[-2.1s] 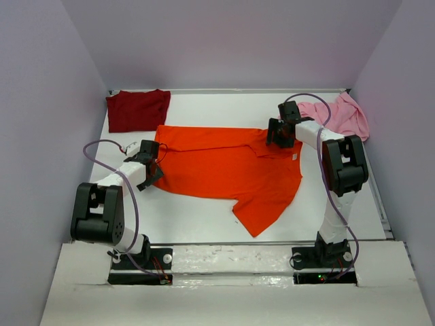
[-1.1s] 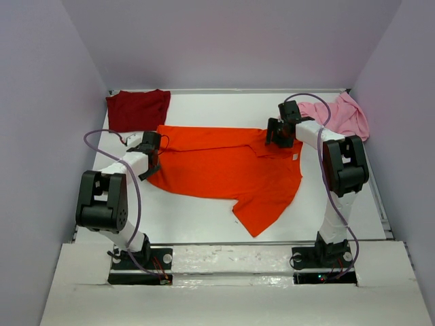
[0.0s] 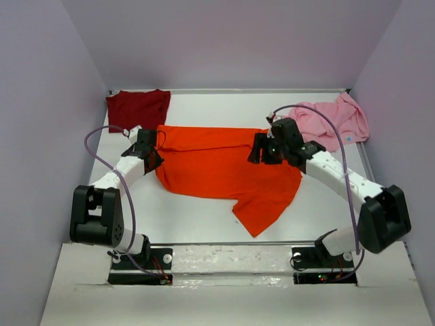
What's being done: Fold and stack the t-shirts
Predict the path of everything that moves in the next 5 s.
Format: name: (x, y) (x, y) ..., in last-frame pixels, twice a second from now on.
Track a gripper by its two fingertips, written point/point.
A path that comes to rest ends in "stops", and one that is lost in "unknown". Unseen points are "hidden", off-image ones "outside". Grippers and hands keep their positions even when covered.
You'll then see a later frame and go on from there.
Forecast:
orange t-shirt: (237, 170) (237, 170) (237, 170) (237, 170) (237, 170) (237, 170) (237, 170) (236, 170) (234, 167) (233, 162) (234, 160)
robot's left gripper: (155, 164)/(155, 164) (163, 163)/(163, 163) (165, 162)/(165, 162) (165, 162)/(165, 162) (167, 162)/(167, 162) (166, 161)/(166, 161) (167, 161)/(167, 161) (164, 171)/(164, 171) (159, 167)/(159, 167) (157, 166)/(157, 166) (157, 163)/(157, 163)
robot's right gripper: (249, 158)/(262, 159) (250, 213)/(264, 209) (243, 247)/(257, 240) (246, 238)/(260, 232) (243, 237)/(254, 232) (247, 235)/(247, 235) (251, 235)/(251, 235) (258, 223)/(258, 223) (281, 198)/(281, 198) (294, 166)/(294, 166) (300, 156)/(300, 156)

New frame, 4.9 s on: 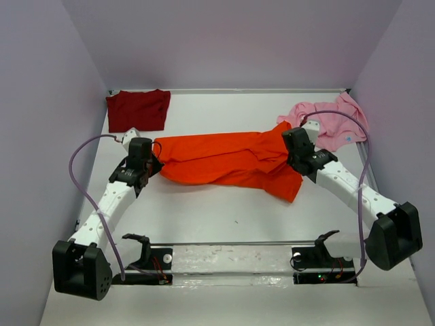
orange t-shirt: (234, 160) (235, 158) (235, 157) (235, 155) (237, 153) (238, 152) (238, 152) (238, 152) (238, 153) (235, 158) (229, 154)
robot's left gripper: (157, 164)/(157, 164) (157, 160)/(157, 160) (155, 148)/(155, 148) (157, 147)/(157, 147) (157, 150)/(157, 150) (151, 139)/(160, 134) (156, 134)/(165, 129) (171, 149)/(179, 144) (177, 154)/(185, 151) (169, 175)/(177, 172) (172, 186)/(180, 182)
robot's right gripper: (298, 157)/(298, 157) (297, 143)/(297, 143) (289, 142)/(289, 142) (289, 133)/(289, 133) (301, 131)/(301, 131) (288, 130)/(301, 132) (262, 134)/(275, 135) (264, 149)/(278, 149) (262, 145)/(275, 145) (257, 136)/(270, 136) (249, 129)/(262, 129)

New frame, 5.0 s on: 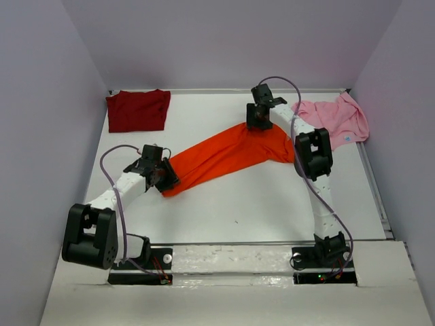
orange t-shirt: (229, 153) (225, 149) (225, 149) (225, 149) (225, 149) (226, 150) (239, 164) (245, 170) (247, 172) (247, 172) (242, 171)
robot's left gripper: (172, 186)/(180, 182) (174, 193)/(181, 188) (169, 162)/(177, 157) (146, 124)/(156, 120) (135, 135)/(145, 131) (135, 135)/(145, 131) (135, 135)/(145, 131) (136, 135)/(146, 131) (137, 135)/(148, 131) stops
robot's right gripper: (249, 129)/(262, 129) (235, 121)/(246, 122) (233, 118)/(246, 117) (193, 170)/(205, 165) (165, 194)/(175, 187) (169, 200)/(179, 193) (214, 226)/(225, 220) (234, 208)/(249, 204) (230, 131)/(244, 130) (255, 125)/(269, 126) (235, 122)/(246, 124)

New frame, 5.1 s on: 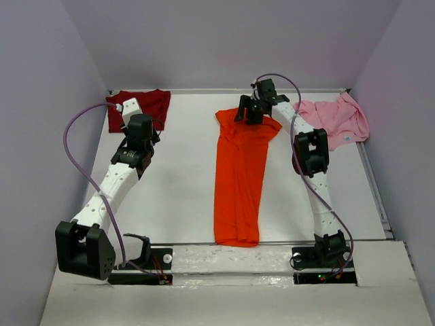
orange t-shirt: (241, 170) (237, 171) (237, 171) (237, 171) (237, 171) (237, 171) (237, 171) (237, 171) (236, 170) (236, 164) (236, 159)
robot's left gripper: (140, 136)/(150, 131) (140, 136)/(151, 132) (155, 138)/(164, 134) (196, 188)/(204, 184) (203, 222)/(212, 219) (209, 242)/(219, 241) (211, 238)/(220, 236) (219, 237)/(219, 237) (219, 236)/(219, 236) (215, 221)/(215, 221) (209, 207)/(209, 207)
robot's right gripper: (233, 122)/(244, 124) (225, 119)/(234, 122) (248, 107)/(259, 107) (263, 188)/(274, 190) (257, 217)/(269, 217) (251, 233)/(264, 232) (252, 239)/(263, 238) (257, 240)/(261, 240) (259, 238)/(259, 238) (256, 217)/(256, 217) (256, 194)/(256, 194)

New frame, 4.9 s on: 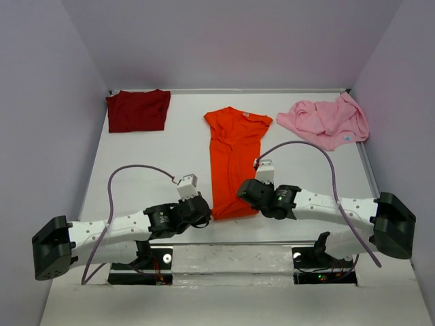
orange t-shirt: (236, 160) (236, 156) (236, 152) (236, 151) (236, 150) (237, 148) stops
robot's left gripper: (210, 210)/(210, 210) (208, 194)/(208, 194) (209, 171)/(209, 171) (210, 169)/(210, 169) (214, 161)/(214, 161) (213, 155)/(213, 155) (206, 156)/(215, 155) (199, 117)/(212, 116) (186, 121)/(198, 119) (188, 121)/(199, 120) (192, 124)/(203, 123)
robot's right gripper: (257, 197)/(257, 197) (250, 182)/(250, 182) (256, 174)/(256, 174) (254, 170)/(254, 170) (256, 167)/(256, 167) (256, 158)/(256, 158) (252, 157)/(260, 156) (239, 142)/(252, 139) (227, 161)/(239, 156) (229, 166)/(241, 162) (228, 164)/(240, 160)

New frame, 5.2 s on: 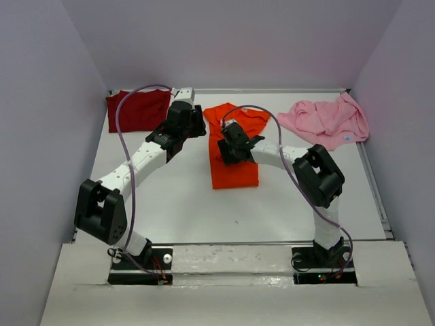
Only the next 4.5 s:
robot's left gripper: (194, 125)/(205, 125) (195, 126)/(206, 125) (196, 127)/(207, 126) (199, 130)/(210, 129) (210, 172)/(218, 170) (211, 181)/(223, 178) (204, 182)/(218, 180) (210, 181)/(223, 178) (211, 180)/(223, 177) (215, 181)/(217, 181)
robot's right gripper: (227, 160)/(239, 156) (228, 151)/(240, 147) (229, 139)/(241, 135) (240, 143)/(252, 141) (257, 184)/(273, 185) (253, 184)/(269, 186) (247, 176)/(263, 178) (248, 168)/(264, 170) (249, 177)/(265, 178) (255, 181)/(257, 182)

